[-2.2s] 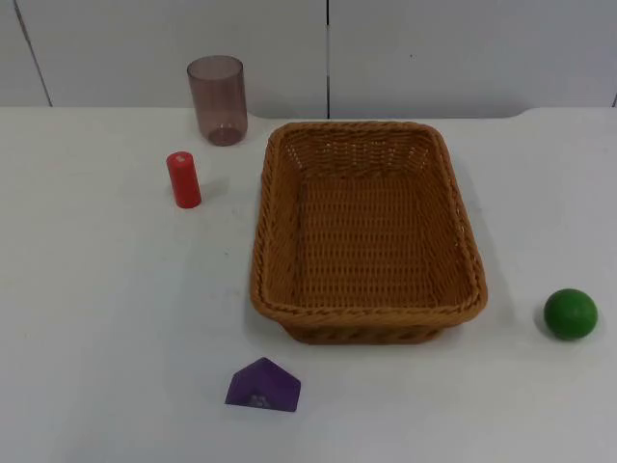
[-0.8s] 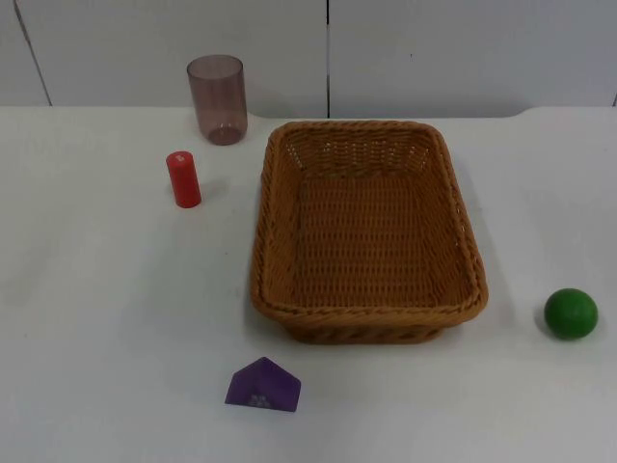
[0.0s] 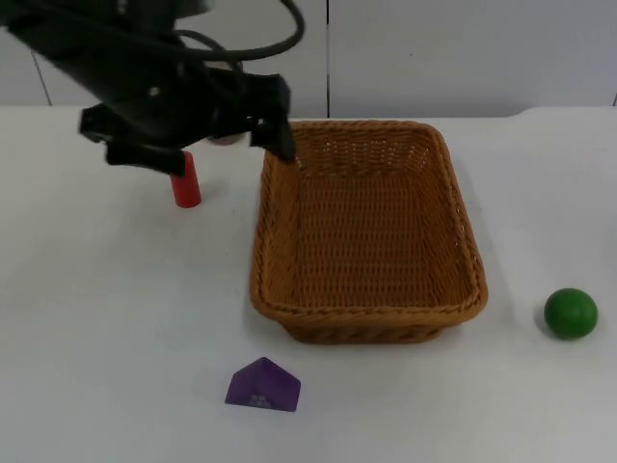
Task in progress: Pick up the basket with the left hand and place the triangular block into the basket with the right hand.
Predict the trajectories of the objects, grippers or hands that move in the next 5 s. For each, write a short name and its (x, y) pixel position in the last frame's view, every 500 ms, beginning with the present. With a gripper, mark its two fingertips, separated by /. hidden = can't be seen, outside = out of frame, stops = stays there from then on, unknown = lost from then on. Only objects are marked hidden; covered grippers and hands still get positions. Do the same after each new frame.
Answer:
brown wicker basket: (366, 232) (366, 232) (366, 232) (379, 233) (333, 204) (212, 128) (103, 83) (99, 83) stops
robot's left gripper: (192, 169)/(277, 157) (258, 217)/(335, 202) (264, 252)/(339, 241) (295, 254)/(306, 252) (274, 201)/(285, 201) (84, 137)/(98, 135) outside outside outside stops
robot's right gripper: outside outside outside outside outside outside outside (439, 312)/(473, 232) (316, 379)/(331, 297) (284, 433)/(293, 348) (273, 437)/(284, 355)

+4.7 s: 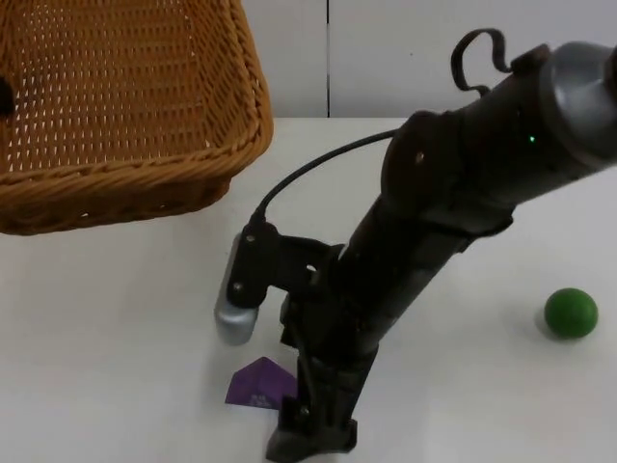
brown wicker basket: (97, 82) (97, 82) (97, 82) (98, 83) (112, 88) (193, 129) (333, 196) (339, 201) (346, 205) (351, 207) (349, 197)
purple triangular block: (263, 387) (263, 387) (263, 387) (286, 376) (388, 293) (499, 157) hidden hidden hidden (373, 214) (369, 205)
robot's left gripper: outside outside outside outside outside/(1, 98) (108, 139)/(121, 133) (224, 220)/(237, 214) (248, 228)/(261, 223) stops
robot's right gripper: (281, 444)/(290, 358) (269, 439)/(279, 357) (250, 430)/(259, 370) (267, 396)/(276, 369) (378, 299)/(394, 281) (506, 95)/(530, 80) outside (388, 104)/(416, 86) (357, 196)/(382, 178) (325, 194)/(398, 143) outside

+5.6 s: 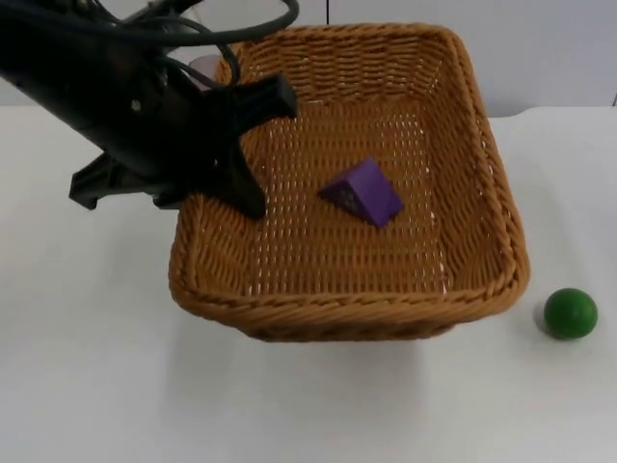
brown wicker basket: (347, 185) (356, 236) (368, 252) (364, 262) (360, 264) stops
purple triangular block: (363, 193) (368, 243) (379, 260) (373, 270) (369, 274) stops
robot's left gripper: (245, 212)/(258, 207) (246, 256)/(258, 252) (283, 264)/(293, 260) (279, 279)/(290, 276) (271, 282)/(291, 276) (250, 306)/(327, 282) (195, 208)/(283, 200) outside outside outside outside

